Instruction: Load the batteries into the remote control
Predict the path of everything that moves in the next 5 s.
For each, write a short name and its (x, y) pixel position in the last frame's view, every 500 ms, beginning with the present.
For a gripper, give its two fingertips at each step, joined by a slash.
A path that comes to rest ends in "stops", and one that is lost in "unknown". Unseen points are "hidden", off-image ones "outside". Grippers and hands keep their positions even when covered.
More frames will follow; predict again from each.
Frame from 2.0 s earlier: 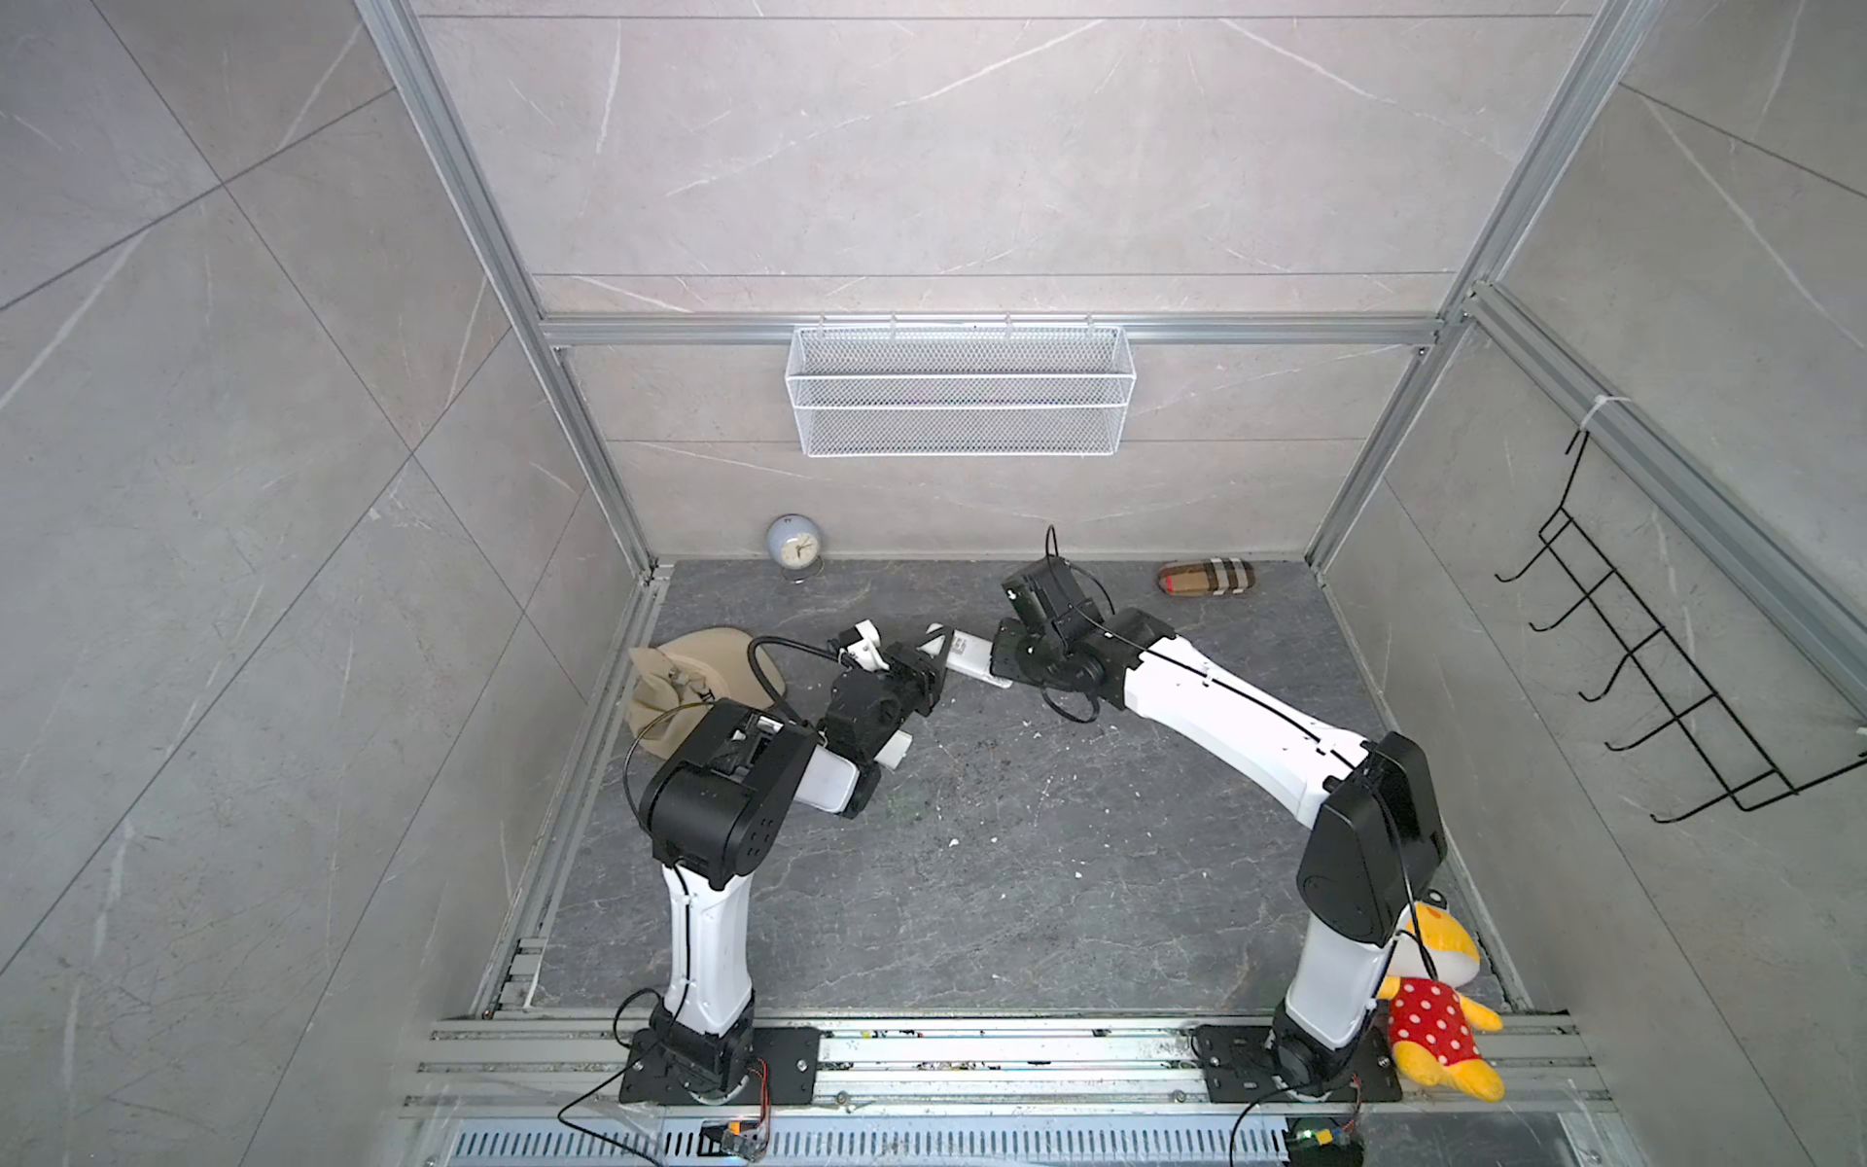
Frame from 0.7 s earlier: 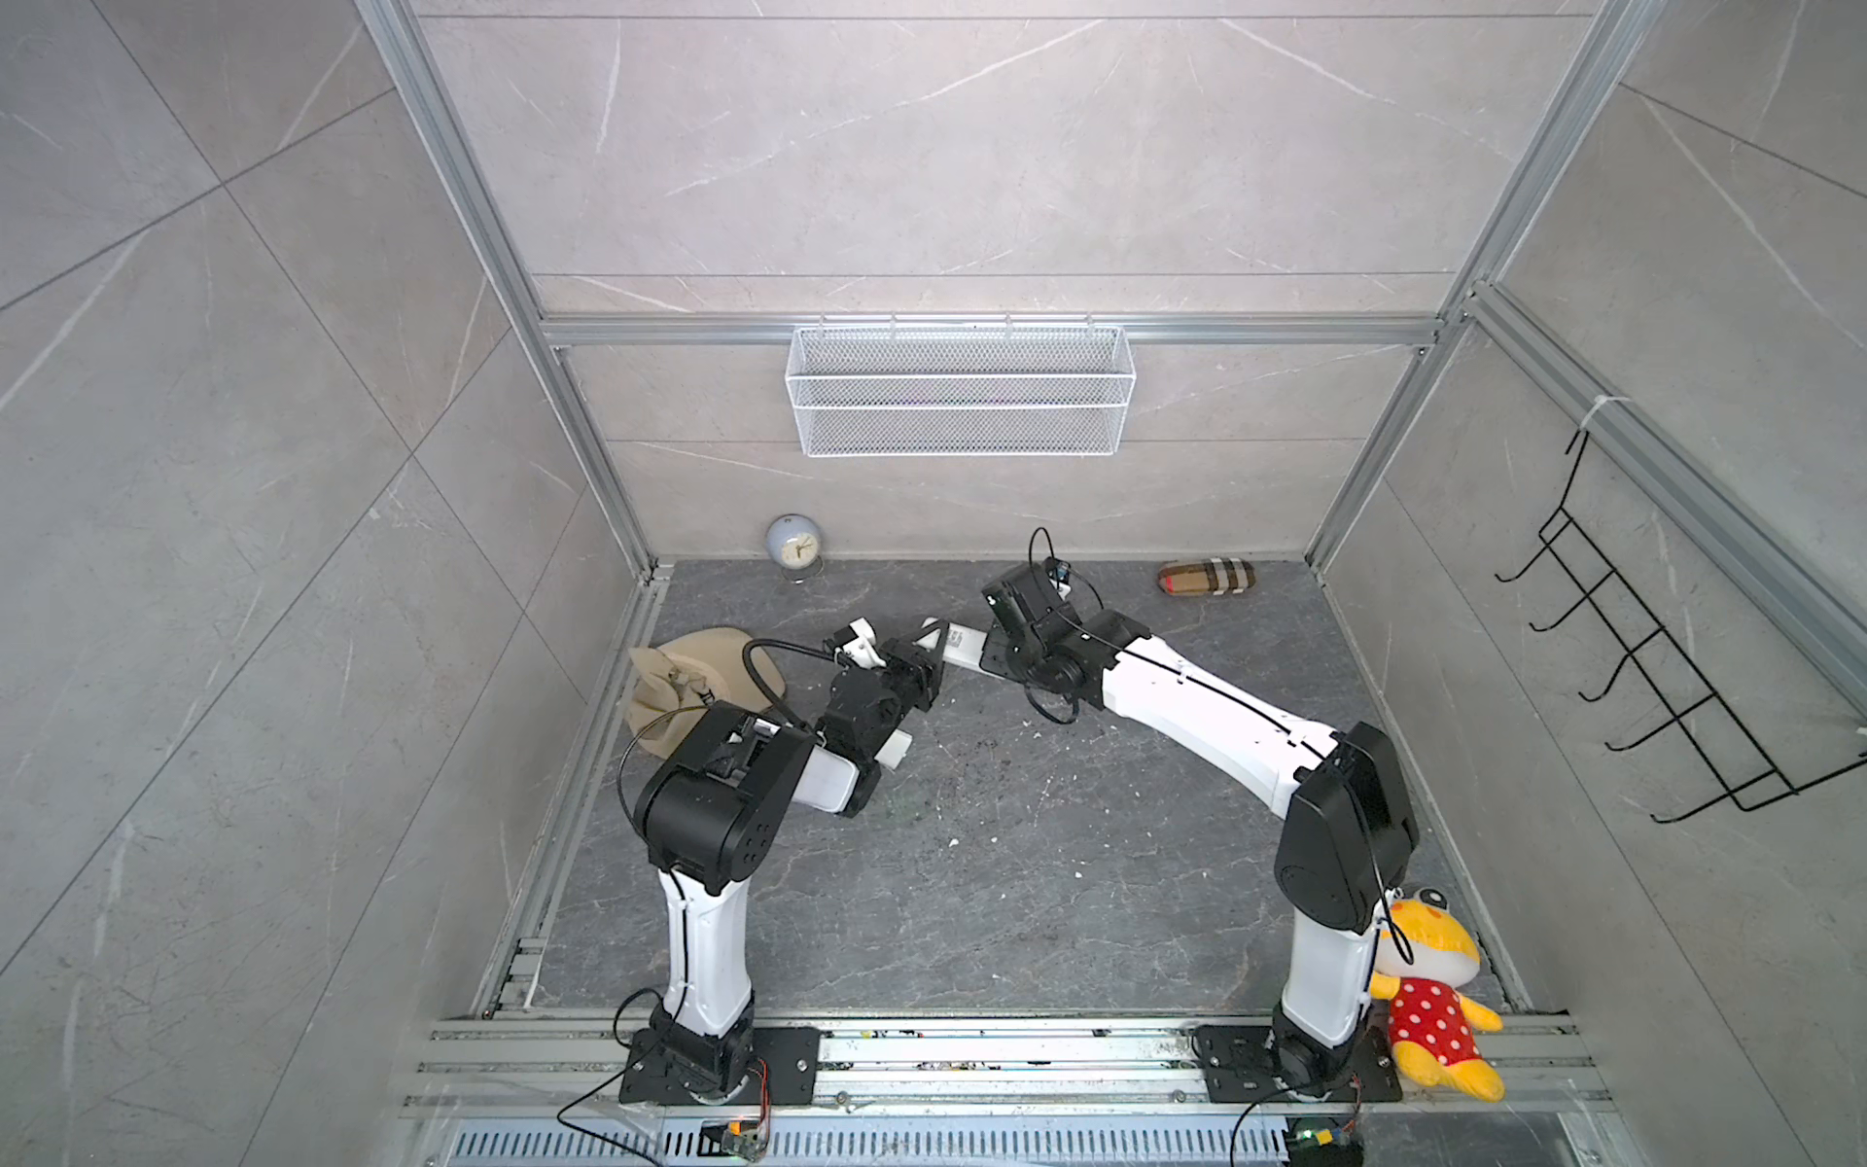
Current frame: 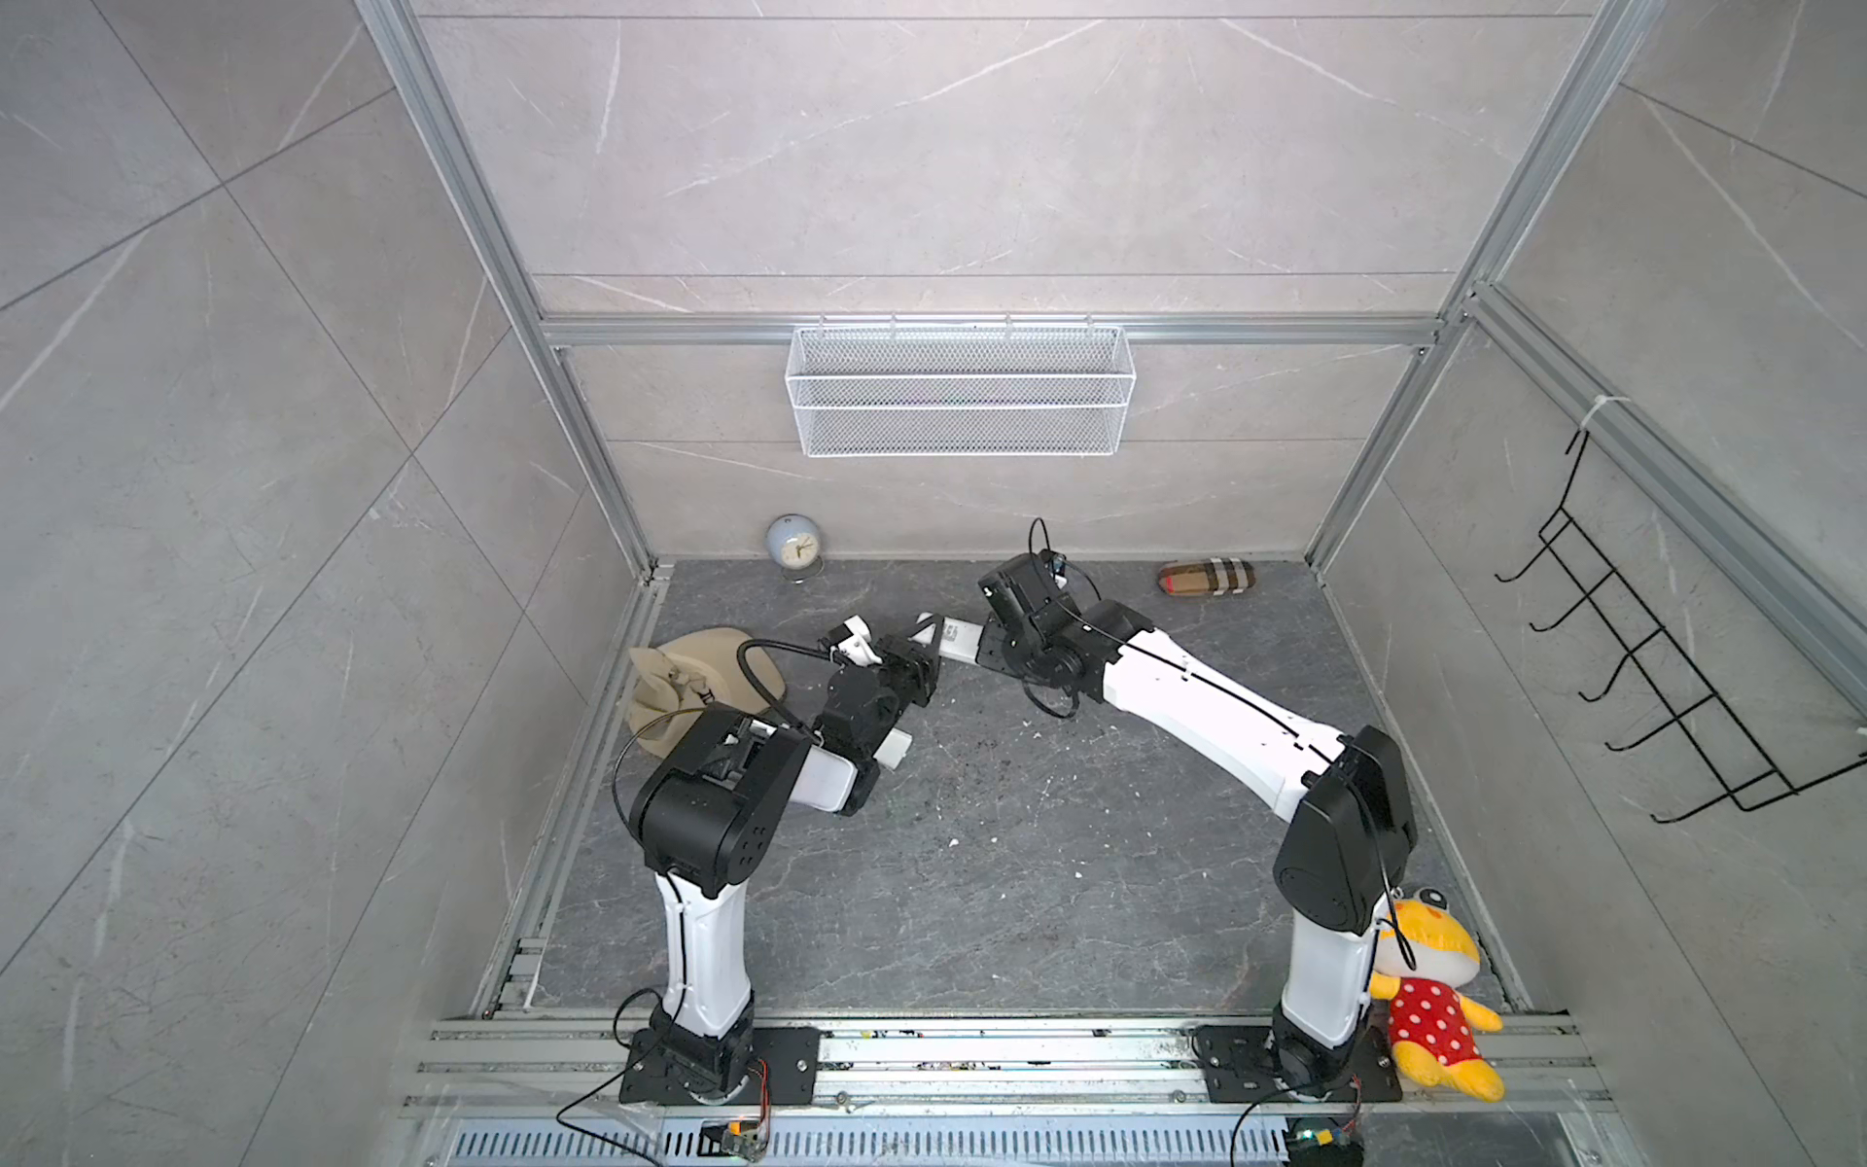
robot's right gripper: (990, 641)/(1017, 650) (1019, 601)/(1048, 648) (1026, 607)/(1028, 667) (1004, 614)/(994, 672) (1002, 611)/(986, 665) (997, 618)/(982, 660) (994, 621)/(980, 656) (992, 621)/(979, 653) (990, 626)/(981, 650) (1009, 611)/(1004, 661) (976, 591)/(994, 627)

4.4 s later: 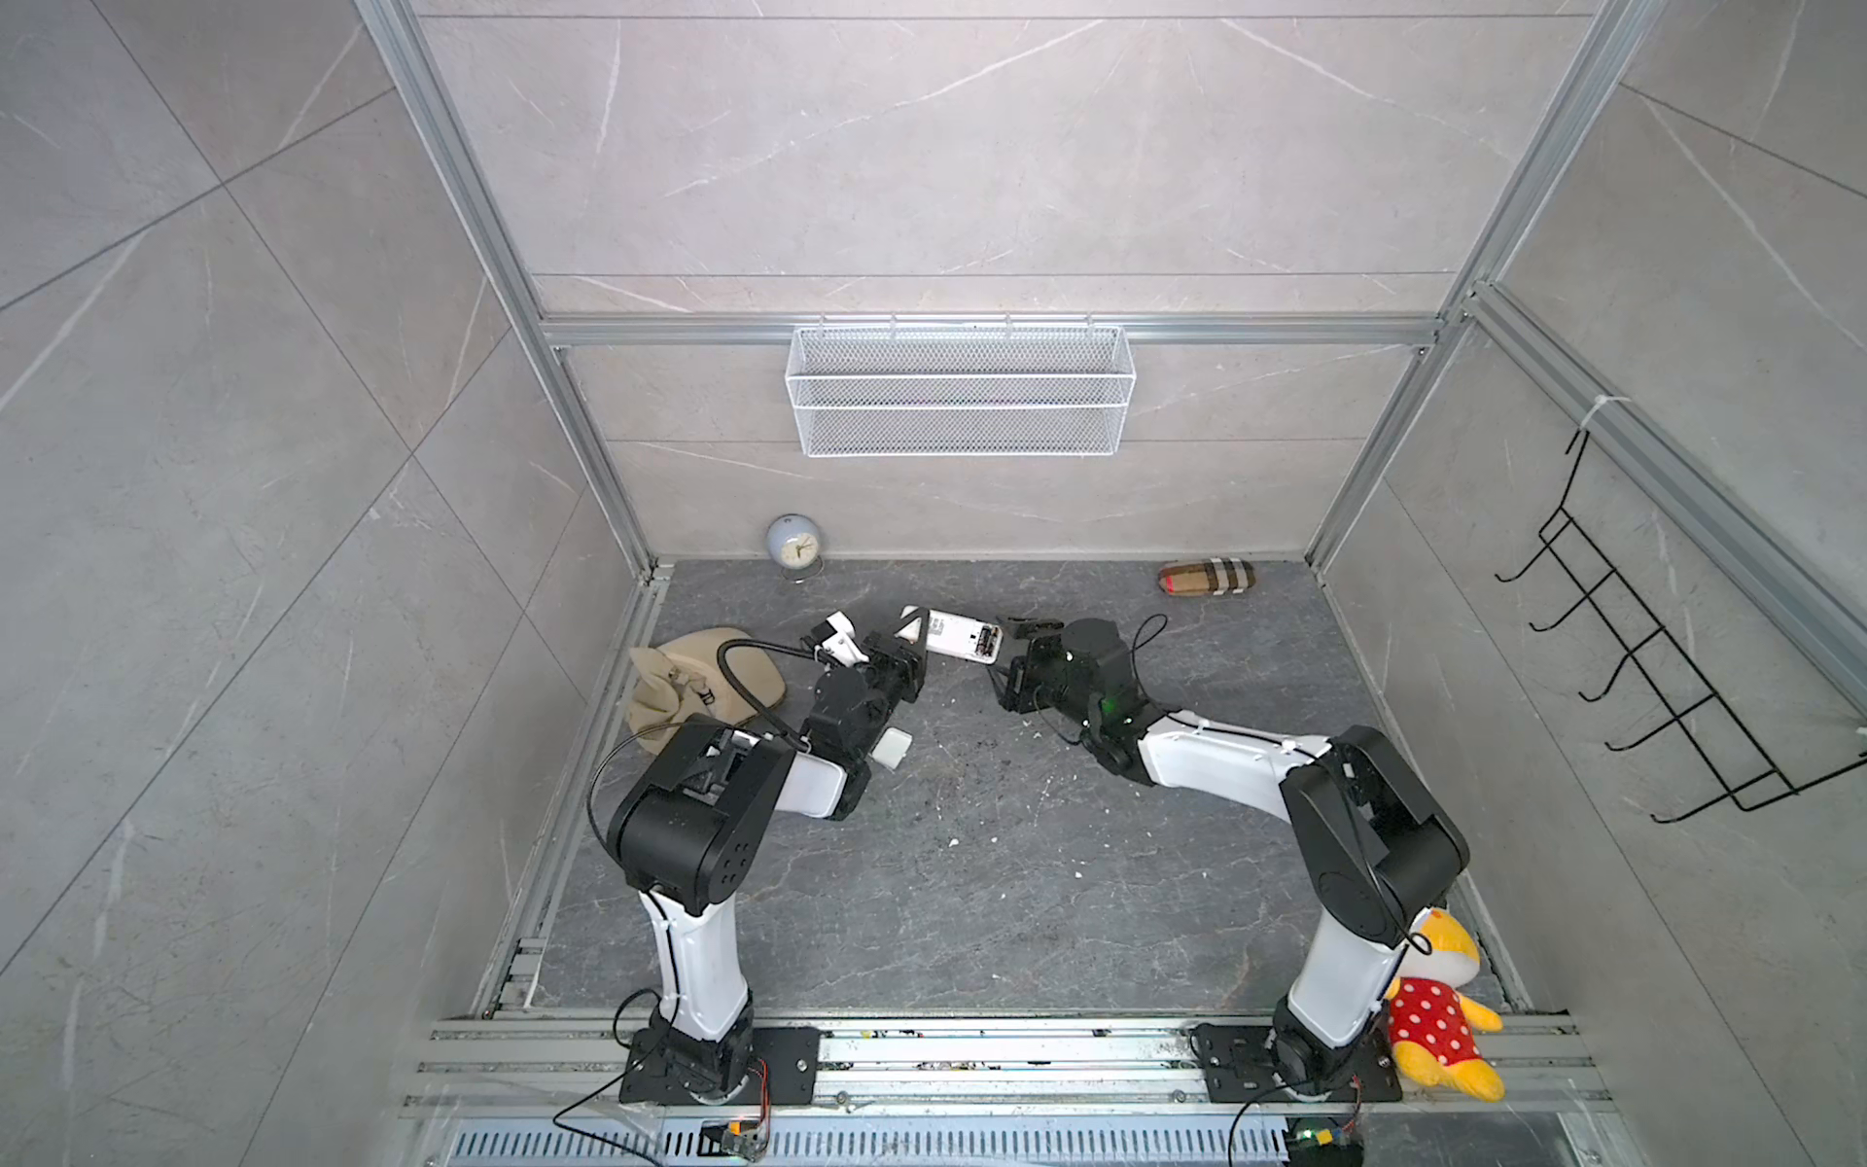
white remote control: (951, 633) (949, 633) (946, 633) (942, 630) (940, 629) (933, 634) (889, 664) (790, 712) (788, 747) (782, 759) (779, 759)
small dark battery: (983, 642) (981, 641) (979, 640) (974, 636) (972, 635) (964, 640) (918, 670) (820, 718) (817, 756) stops
robot's left gripper: (926, 618)/(925, 611) (921, 618)/(919, 610) (922, 620)/(919, 612) (922, 619)/(919, 611) (922, 619)/(919, 610) (920, 617)/(917, 609) (839, 660)/(837, 652) (765, 700)/(763, 692) (760, 733)/(762, 724) (754, 747)/(755, 738) (749, 746)/(751, 737)
robot's right gripper: (998, 617)/(990, 663) (978, 578)/(993, 617) (979, 618)/(1004, 648) (967, 625)/(978, 642) (969, 627)/(975, 638) (967, 625)/(970, 631) (974, 654)/(997, 674) (894, 730)/(944, 716) (868, 741)/(915, 709) (863, 769)/(906, 724) (869, 767)/(903, 725)

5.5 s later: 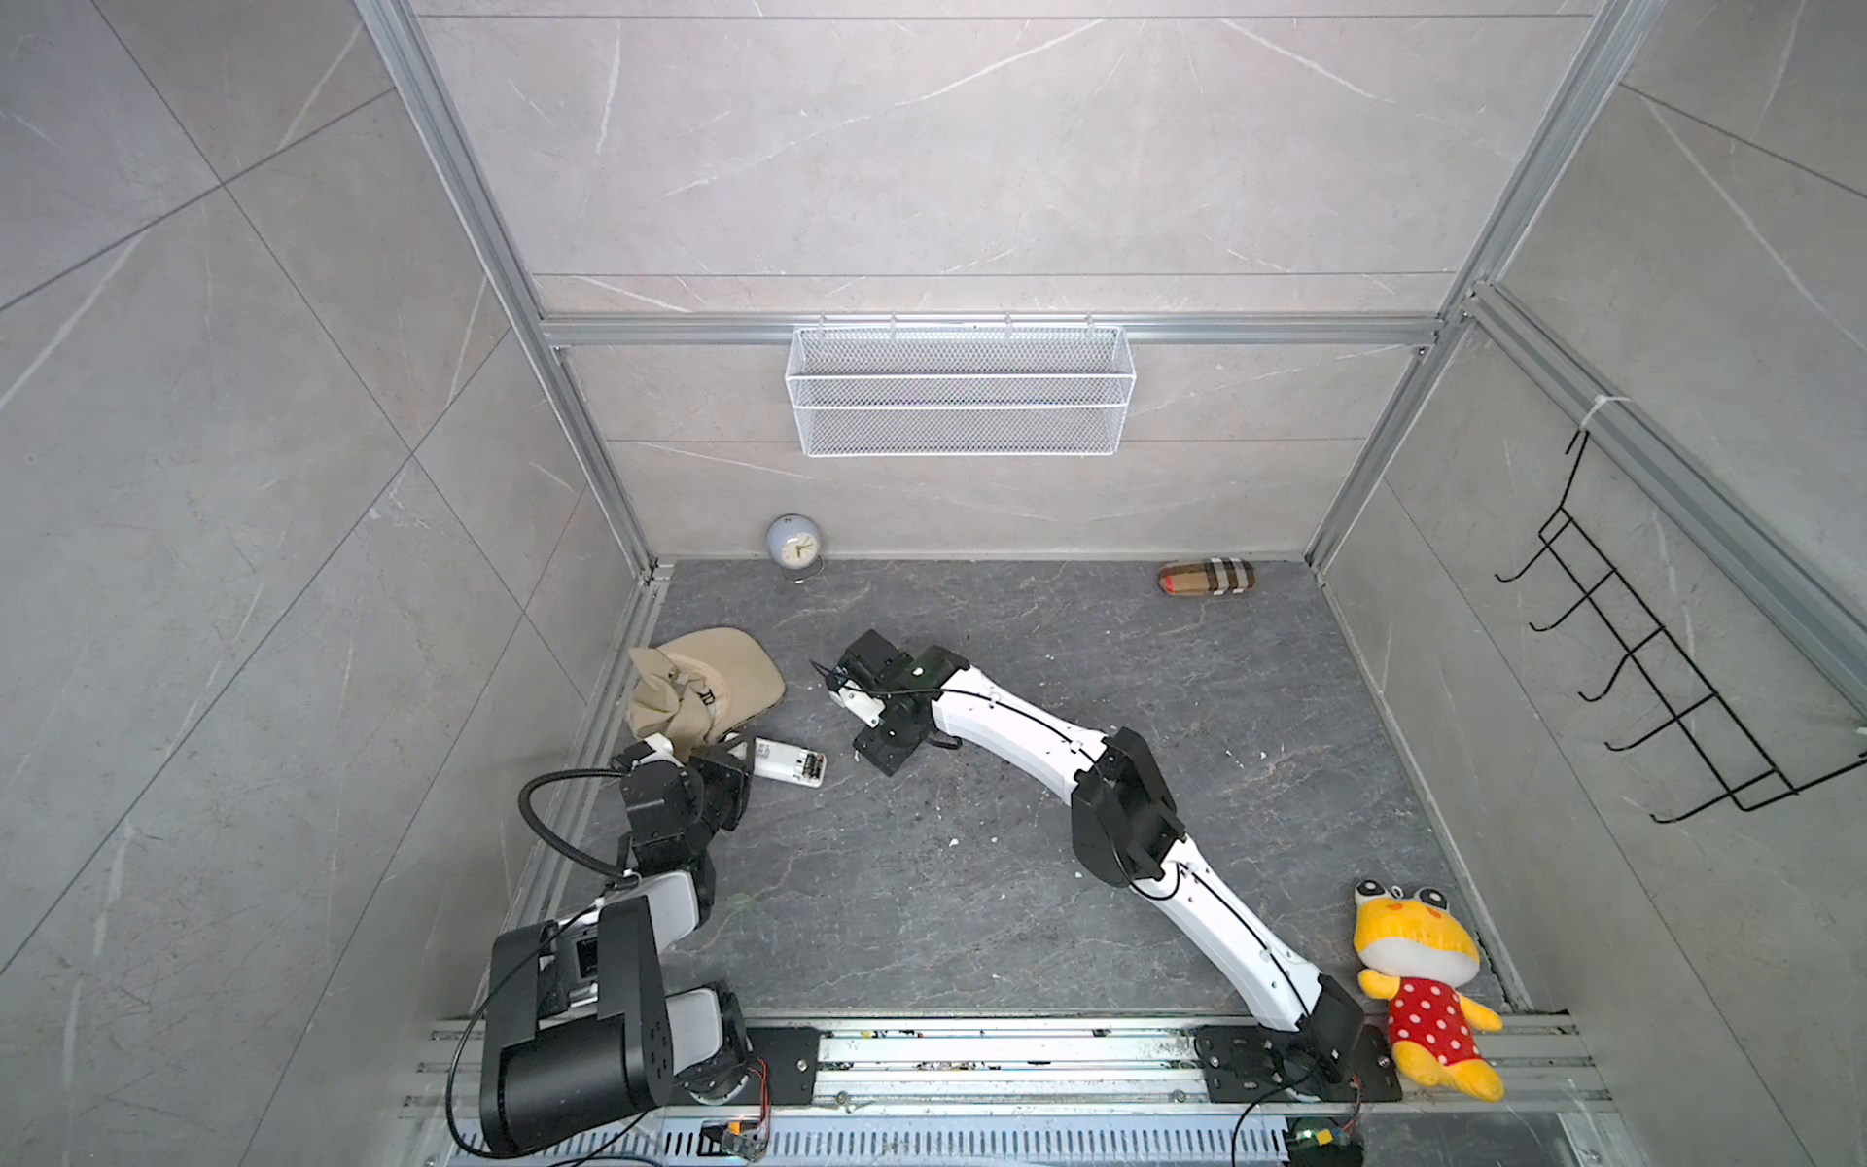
white remote control: (779, 761) (788, 759) (837, 756) (837, 754) (834, 749) (834, 747) (836, 747) (838, 746) (840, 744) (849, 735) (896, 706)
white battery cover: hidden (995, 761) (1041, 761) (1041, 761) (1041, 761) (1041, 761) (1041, 761) (1041, 761) (1041, 761) (1039, 759) hidden
small dark battery: (811, 767) (820, 767) (866, 767) (866, 766) (863, 761) (863, 759) (866, 759) (868, 757) (869, 756) (878, 747) (922, 718)
robot's left gripper: (750, 749)/(751, 740) (761, 746)/(763, 737) (810, 739)/(812, 730) (810, 738)/(812, 729) (809, 734)/(812, 725) (809, 730)/(811, 721) (809, 729)/(811, 720) (812, 732)/(814, 723) (814, 728)/(817, 719) (824, 721)/(826, 711) (874, 690)/(874, 680)
robot's right gripper: (876, 761)/(900, 731) (979, 765)/(1010, 742) (1019, 774)/(1065, 748) (1004, 759)/(1058, 733) (1004, 765)/(1053, 741) (1014, 769)/(1064, 744) (1021, 770)/(1063, 751) (1023, 771)/(1063, 753) (1025, 770)/(1060, 754) (1019, 762)/(1053, 750) (975, 679)/(1009, 672)

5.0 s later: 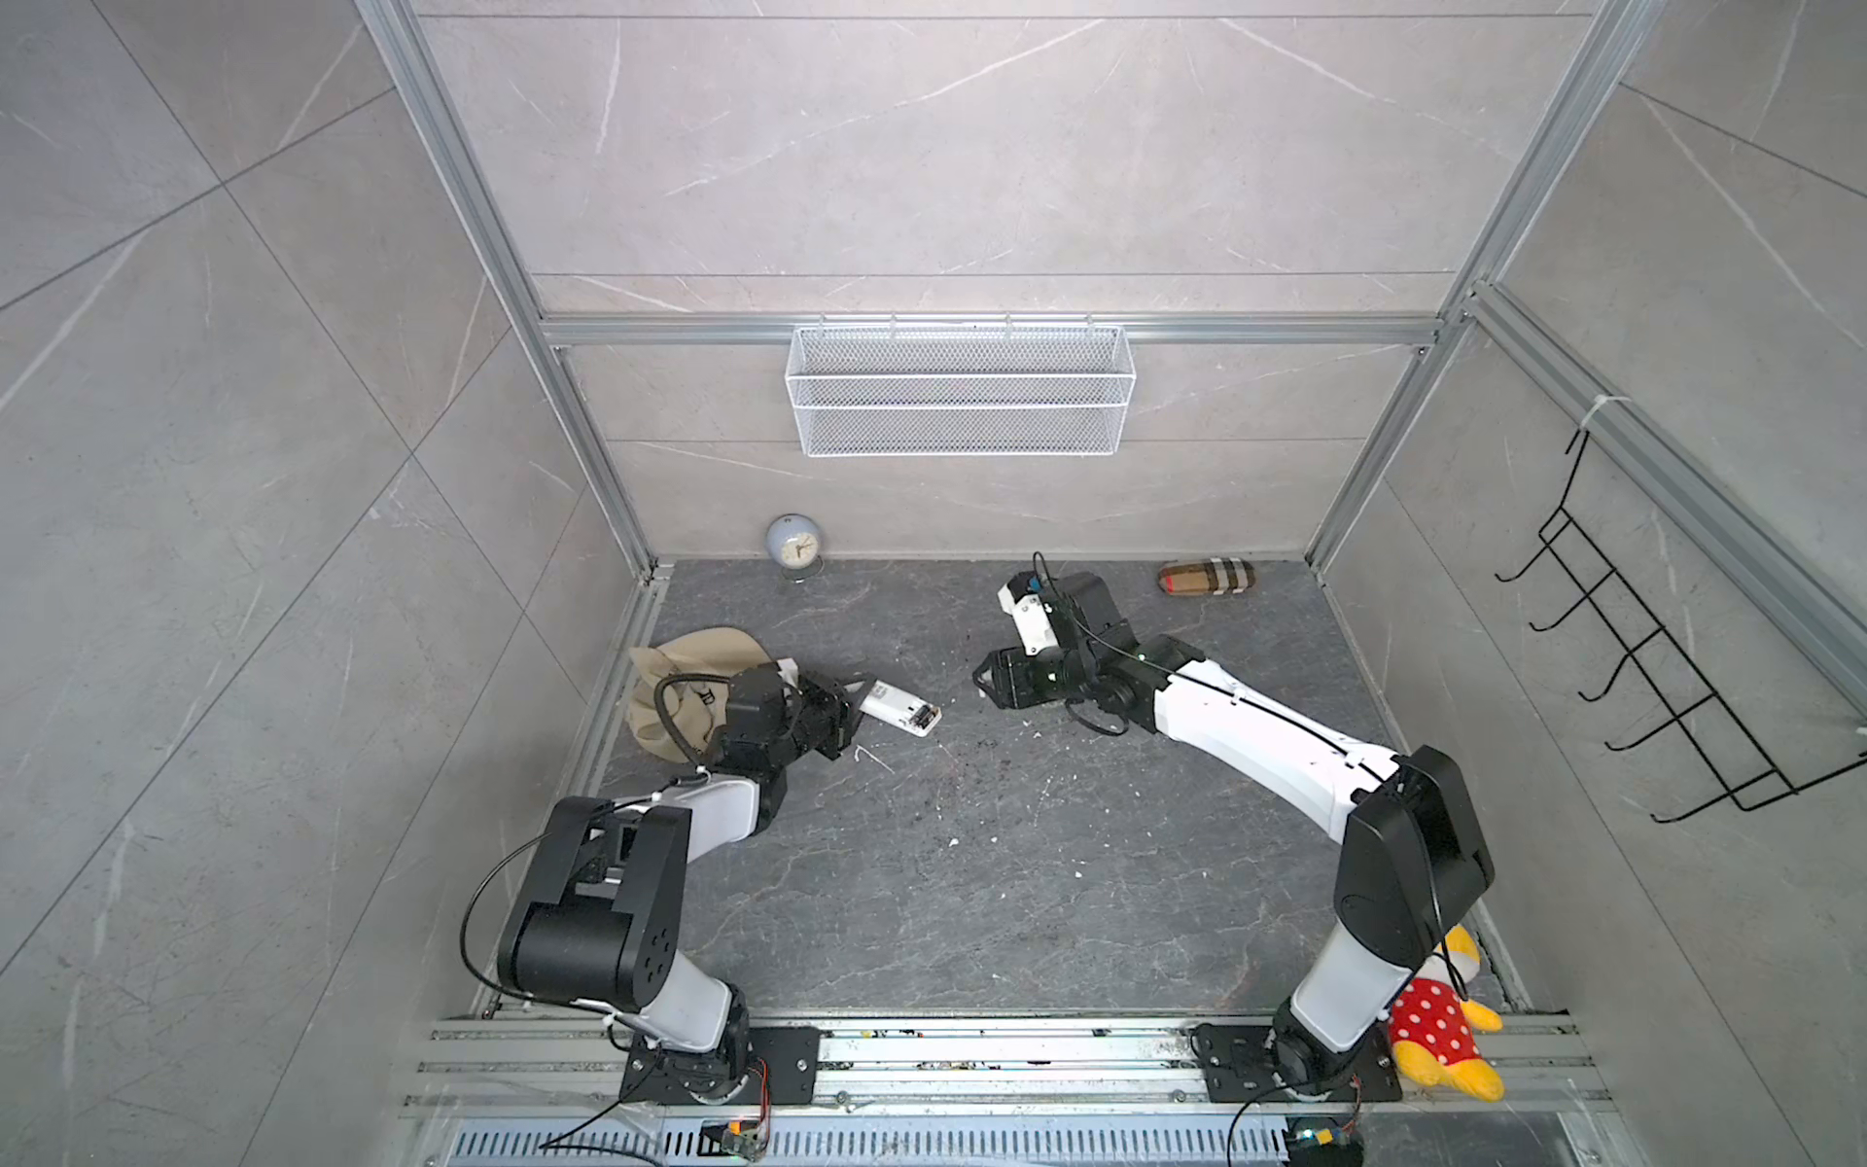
white remote control: (896, 706) (917, 687) (928, 654) stops
robot's left gripper: (874, 690)/(874, 680) (901, 669)/(900, 659) (917, 624)/(915, 615) (921, 632)/(919, 623) (922, 632)/(920, 622) (922, 631)/(921, 621) (922, 630)/(920, 621) (922, 628)/(920, 618) stops
robot's right gripper: (975, 679)/(1009, 672) (913, 665)/(945, 650) (920, 651)/(953, 633) (907, 631)/(941, 611) (912, 637)/(945, 616) (919, 641)/(952, 620) (921, 644)/(953, 624) (922, 645)/(954, 624) (923, 647)/(955, 625) (923, 650)/(956, 628) (925, 665)/(961, 640)

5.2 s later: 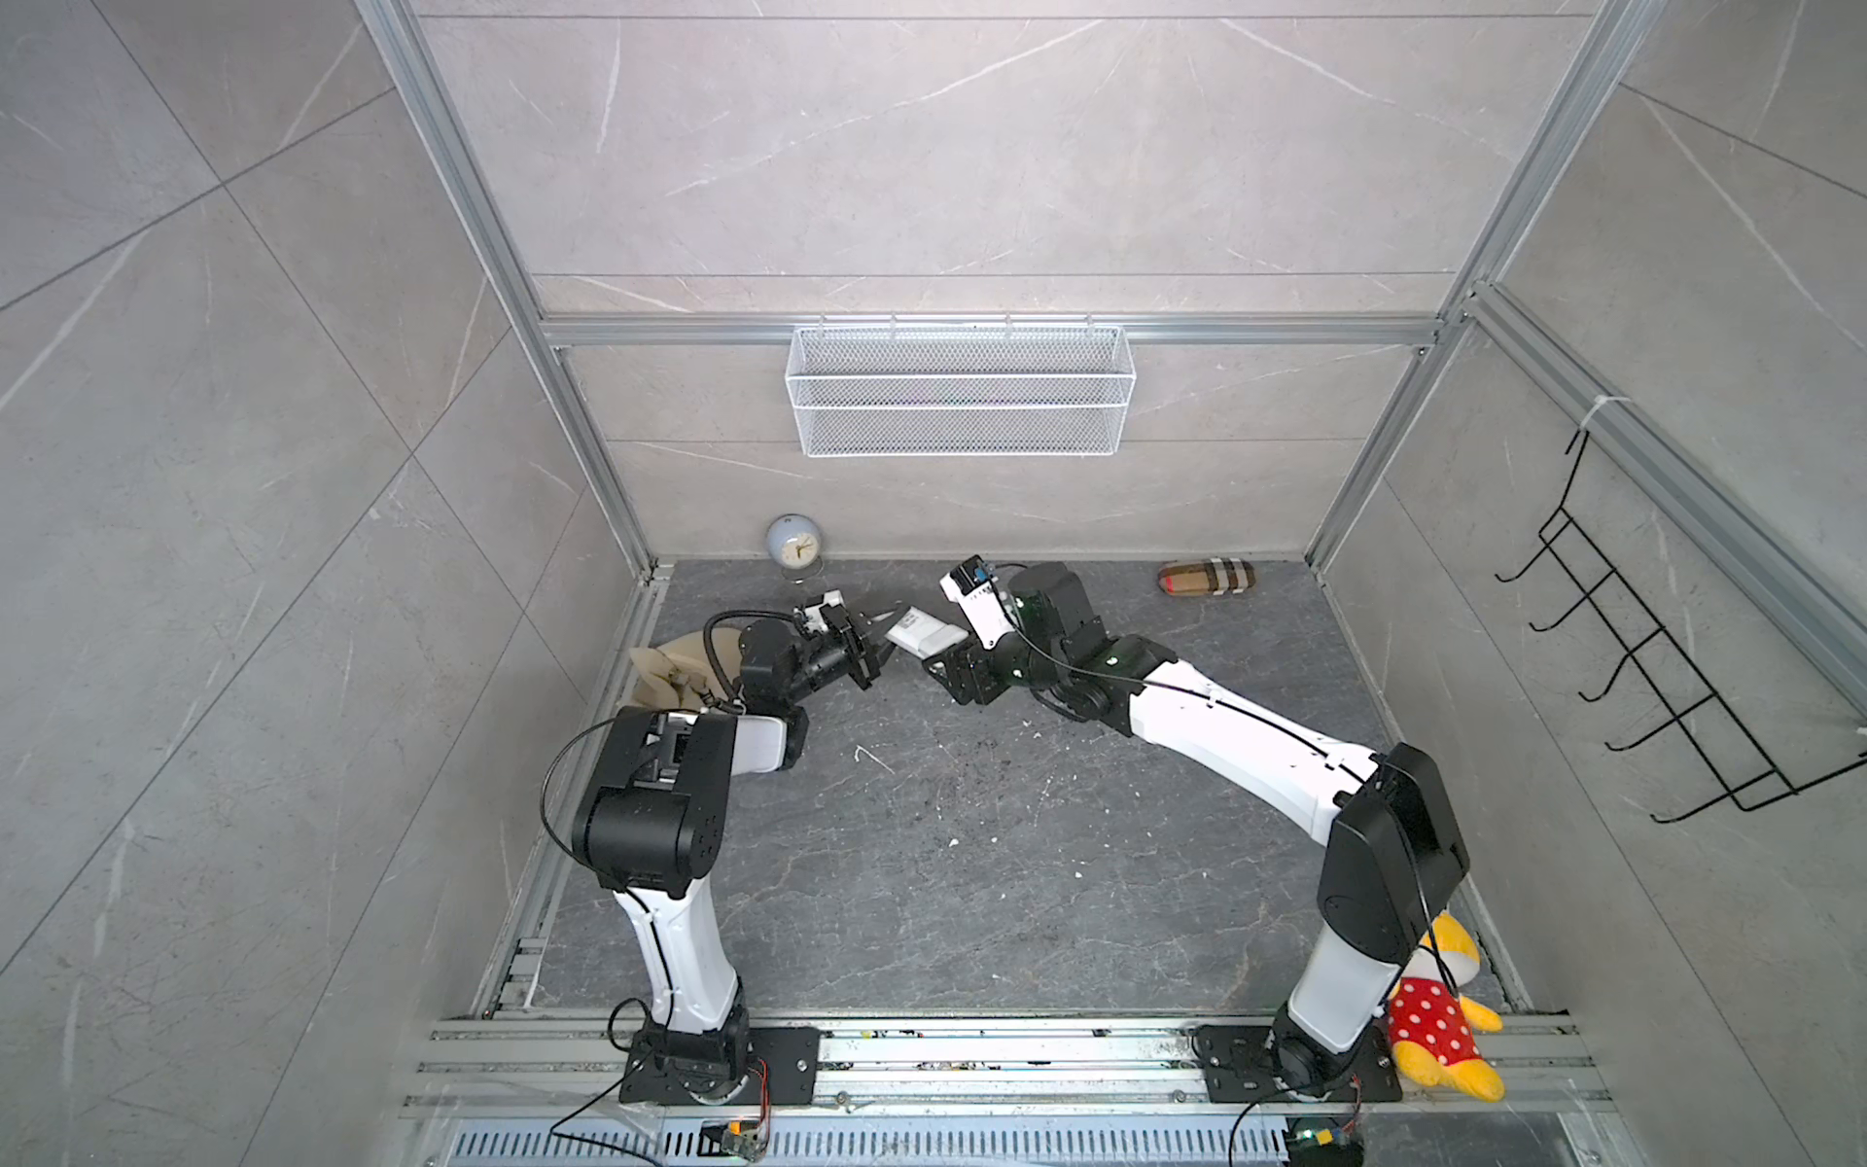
robot's right gripper: (924, 665)/(962, 640) (924, 670)/(965, 642) (919, 669)/(973, 632) (961, 632)/(1015, 621) (959, 647)/(997, 675) (934, 655)/(966, 682) (928, 642)/(955, 669) (928, 637)/(947, 660) (933, 631)/(948, 655) (933, 633)/(952, 662) (946, 624)/(979, 657)

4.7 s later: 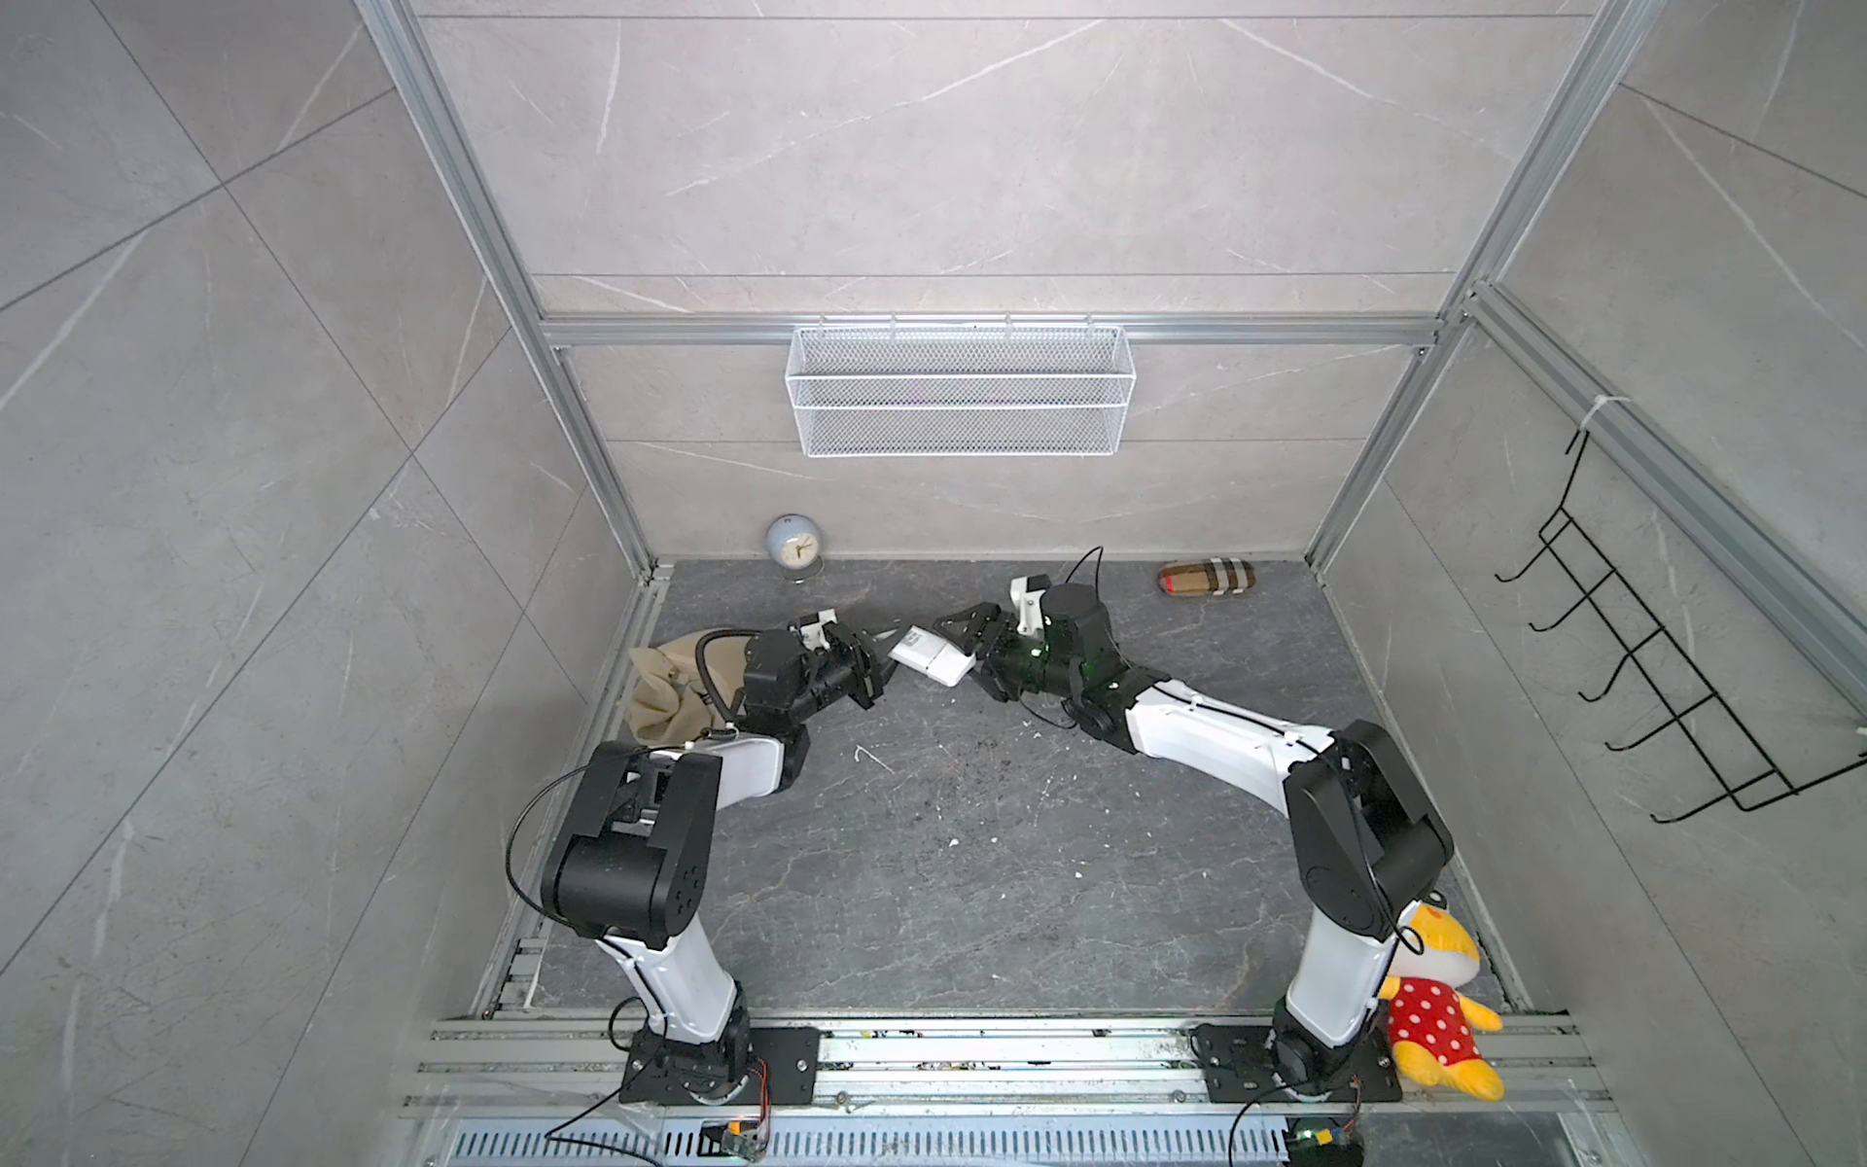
robot's right gripper: (935, 624)/(958, 657) (960, 618)/(1004, 630) (925, 683)/(975, 645) (912, 707)/(958, 662) (911, 713)/(956, 668) (910, 715)/(953, 672) (909, 713)/(951, 671) stops

